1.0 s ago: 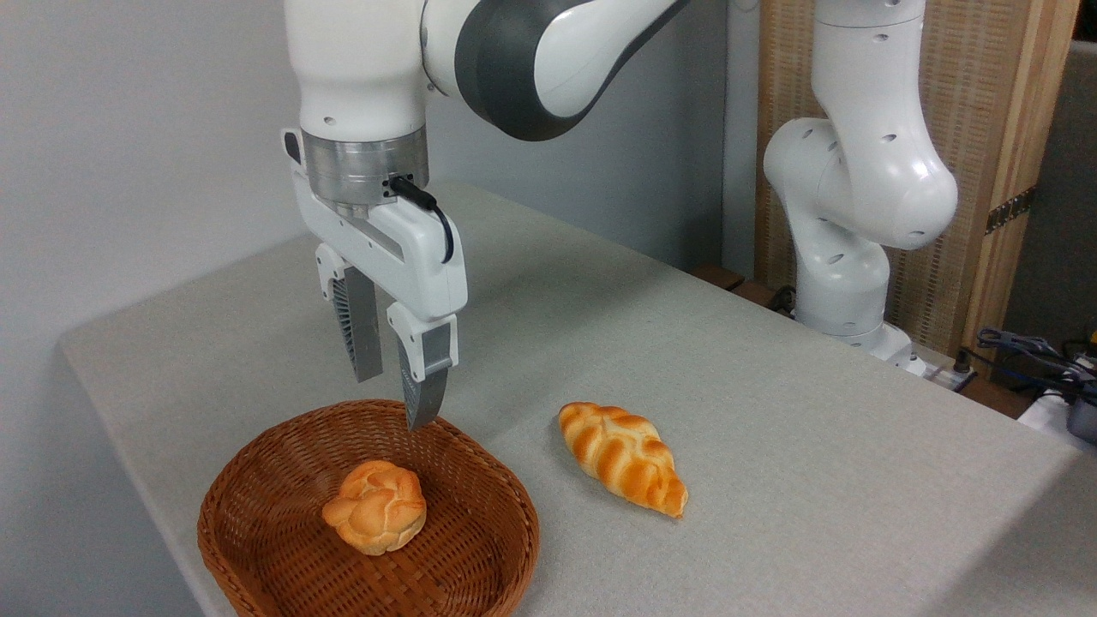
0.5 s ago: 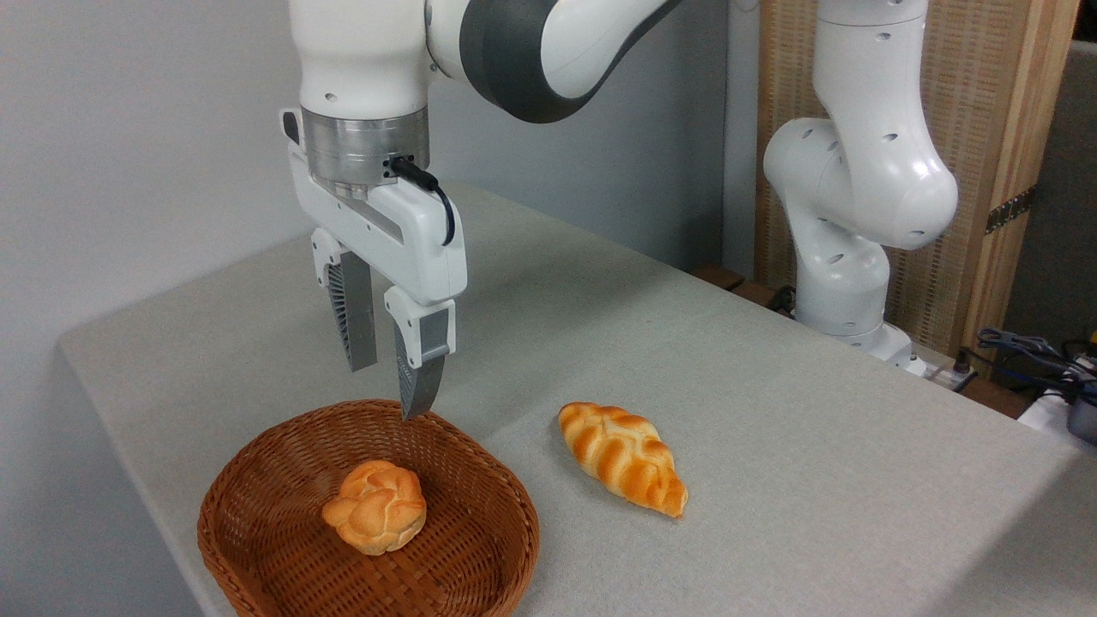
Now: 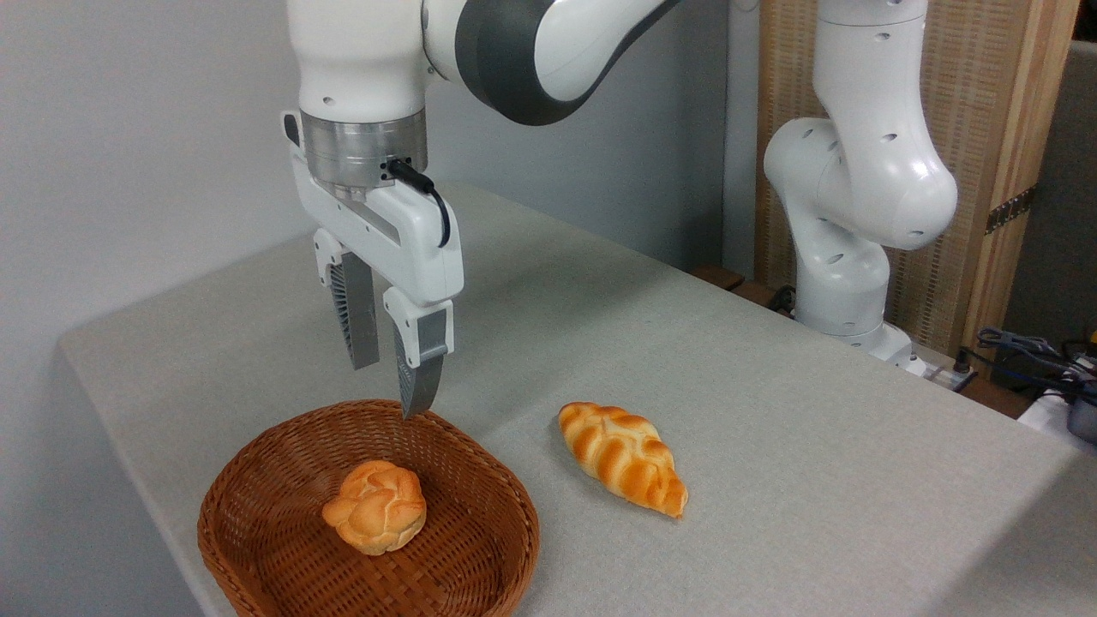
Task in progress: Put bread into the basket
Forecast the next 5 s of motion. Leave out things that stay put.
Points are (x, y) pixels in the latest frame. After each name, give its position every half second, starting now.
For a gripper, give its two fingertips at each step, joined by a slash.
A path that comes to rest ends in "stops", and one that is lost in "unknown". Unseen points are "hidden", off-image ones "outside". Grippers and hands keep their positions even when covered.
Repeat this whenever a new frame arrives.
long braided bread loaf: (622, 456) (622, 456) (622, 456) (622, 456) (622, 456) (622, 456) (623, 457) (620, 457) (614, 456) (609, 454) (542, 430)
robot gripper: (411, 416)/(363, 367) (464, 406)/(454, 362) (520, 430)/(536, 379) (576, 454)/(617, 396) (593, 463)/(637, 404) (594, 469)/(639, 411) (597, 464)/(631, 420) (597, 457)/(623, 425) (593, 453)/(617, 424) (588, 449)/(610, 423) (524, 423)/(547, 400)

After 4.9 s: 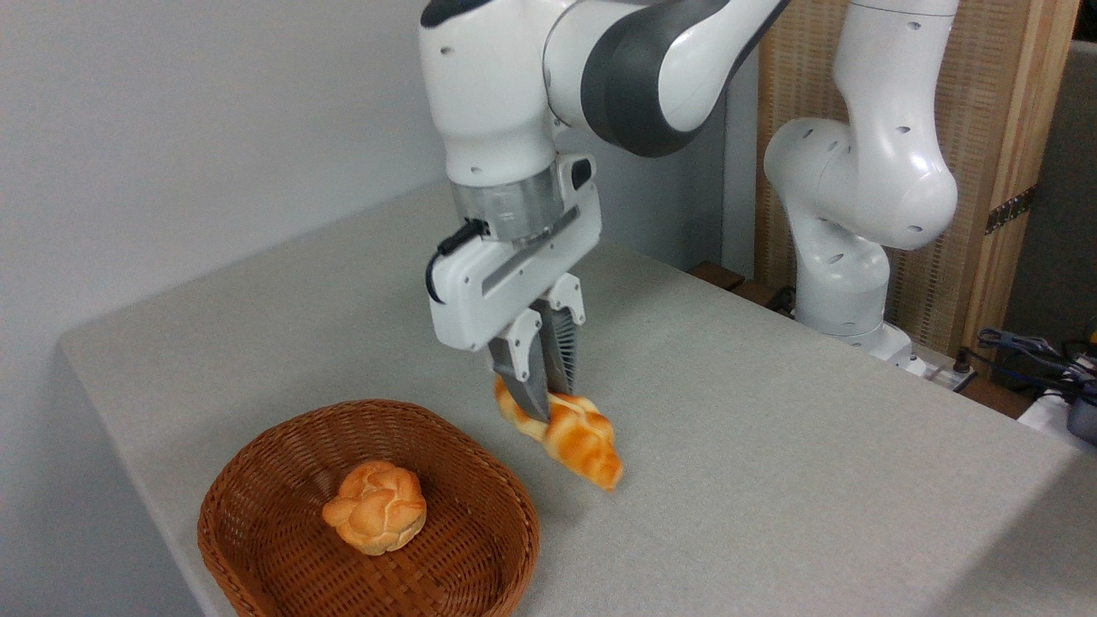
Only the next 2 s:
long braided bread loaf: (560, 428) (468, 437) (423, 468) (425, 476) (427, 483)
robot gripper: (542, 422)/(564, 399) (454, 427)/(480, 405) (410, 458)/(437, 435) (404, 428)/(426, 392) (398, 398)/(415, 348)

